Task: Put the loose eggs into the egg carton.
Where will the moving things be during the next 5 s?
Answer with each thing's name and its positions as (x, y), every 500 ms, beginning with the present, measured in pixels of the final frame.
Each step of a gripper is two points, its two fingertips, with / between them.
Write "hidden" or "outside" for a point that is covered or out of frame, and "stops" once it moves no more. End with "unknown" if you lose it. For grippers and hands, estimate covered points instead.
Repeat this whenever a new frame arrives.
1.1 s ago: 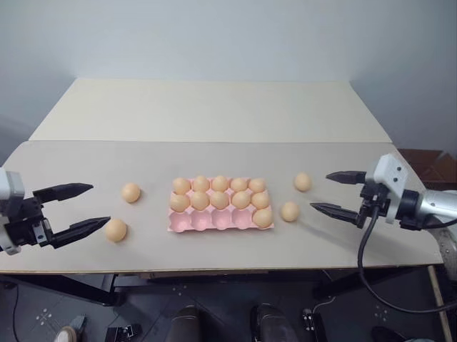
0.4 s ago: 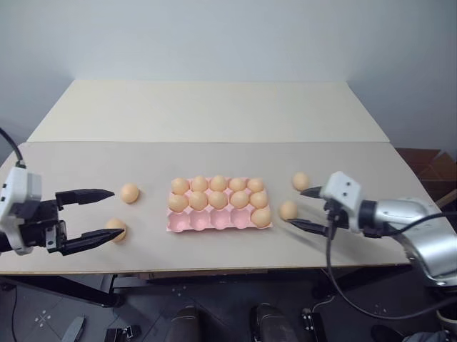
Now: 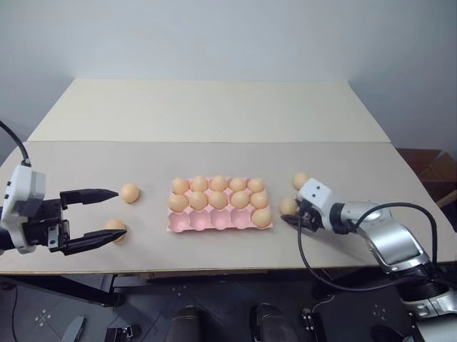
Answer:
brown egg: (288, 208) (263, 208) (239, 212) (240, 218) (237, 217) (237, 217) (235, 217) hidden (237, 217) stops
brown egg: (301, 182) (299, 181) (298, 181) (299, 181) (297, 180) (291, 176) (259, 165) (219, 209) (217, 217) stops
brown egg: (115, 230) (113, 231) (112, 231) (113, 231) (111, 232) (110, 233) (108, 234) (110, 232) (110, 233) (110, 233) (126, 219)
left gripper: (119, 194)/(127, 231) (117, 194)/(126, 231) (115, 194)/(124, 231) (114, 193)/(124, 228) (118, 192)/(127, 226) (118, 191)/(128, 226) (115, 193)/(125, 227) (113, 194)/(124, 227) (108, 197)/(124, 225) (99, 211)/(128, 222) (124, 201)/(145, 211)
right gripper: (295, 199)/(281, 217) (268, 199)/(255, 217) (259, 194)/(245, 216) (306, 179)/(287, 203) (312, 178)/(294, 199) (291, 165)/(277, 180) (266, 158)/(247, 173) (226, 193)/(212, 212) (243, 174)/(228, 201) (287, 171)/(277, 203) (291, 167)/(279, 198)

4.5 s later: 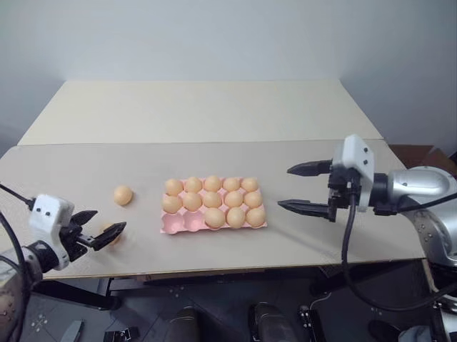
brown egg: (109, 234) (125, 220) (141, 206) (174, 199) (183, 209) (192, 218) (199, 219) stops
brown egg: (123, 195) hidden hidden hidden hidden (123, 195) (130, 192) (130, 192) (131, 190) (140, 189) (173, 210)
left gripper: (98, 212)/(126, 222) (122, 202)/(144, 212) (147, 192)/(162, 202) (186, 187)/(194, 198) (154, 184)/(168, 202) (123, 181)/(142, 205) (73, 205)/(99, 229) (96, 192)/(120, 205) (133, 184)/(148, 191) (142, 179)/(156, 191) (169, 193)/(177, 211)
right gripper: (287, 171)/(277, 203) (291, 167)/(279, 199) (295, 164)/(282, 194) (299, 162)/(283, 192) (301, 161)/(284, 190) (302, 159)/(285, 188) (302, 160)/(287, 189) (302, 155)/(287, 185) (304, 151)/(287, 181) (310, 151)/(290, 181) (310, 153)/(290, 182)

